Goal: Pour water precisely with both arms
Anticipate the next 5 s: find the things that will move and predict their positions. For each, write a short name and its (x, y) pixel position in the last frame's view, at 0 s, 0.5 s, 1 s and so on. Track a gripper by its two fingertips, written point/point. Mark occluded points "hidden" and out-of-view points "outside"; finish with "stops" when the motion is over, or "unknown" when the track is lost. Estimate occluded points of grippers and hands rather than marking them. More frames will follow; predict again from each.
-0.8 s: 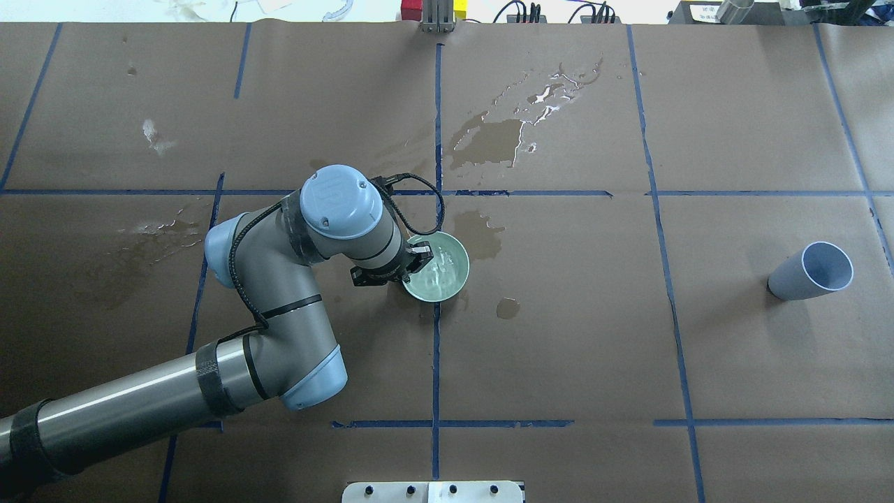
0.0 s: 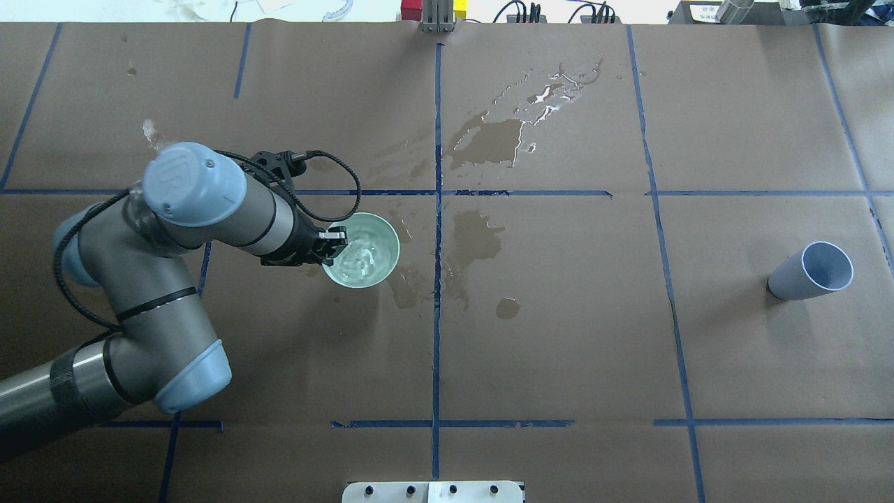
pale green bowl: (360, 250) (264, 236) (167, 232) (92, 231) (66, 241) (65, 246) (74, 255) (82, 260) stops
robot's left gripper: (326, 258)/(327, 258) (236, 241)/(238, 241) (140, 233)/(141, 233) (60, 229)/(61, 230) (42, 239)/(43, 239) (40, 244)/(42, 244) (50, 251)/(51, 251) (50, 254)/(65, 256) (18, 243)/(57, 250) outside outside

